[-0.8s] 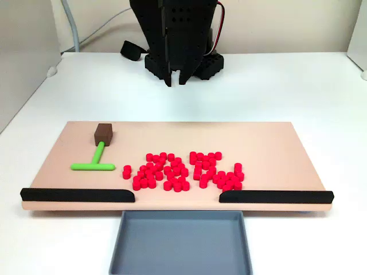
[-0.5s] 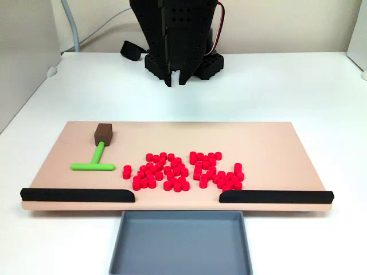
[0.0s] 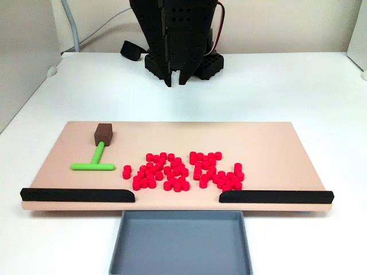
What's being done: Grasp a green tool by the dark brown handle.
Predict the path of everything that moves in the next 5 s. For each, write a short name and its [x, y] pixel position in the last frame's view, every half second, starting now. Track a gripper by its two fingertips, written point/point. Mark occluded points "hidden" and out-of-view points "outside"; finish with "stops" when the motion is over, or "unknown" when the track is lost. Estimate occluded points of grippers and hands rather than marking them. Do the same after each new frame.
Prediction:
gripper: [175, 85]/[175, 85] [175, 85]/[175, 85] [171, 85]/[171, 85] [154, 93]/[154, 93] [115, 102]/[115, 102] [98, 113]/[98, 113] [88, 119]/[118, 120] [91, 126]/[118, 127] [85, 134]/[112, 135] [88, 134]/[111, 135] [95, 135]/[115, 136]

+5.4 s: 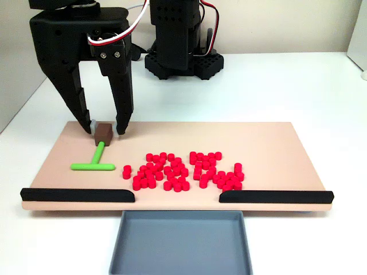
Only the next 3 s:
green tool with brown handle: [99, 150] [97, 150] [99, 151] [136, 106] [159, 86] [173, 80] [187, 75]
gripper: [95, 135]/[112, 136] [95, 135]/[107, 135] [97, 135]/[107, 135] [118, 98]/[128, 98] [164, 60]/[174, 60] [180, 62]/[190, 62] [180, 62]/[189, 62]

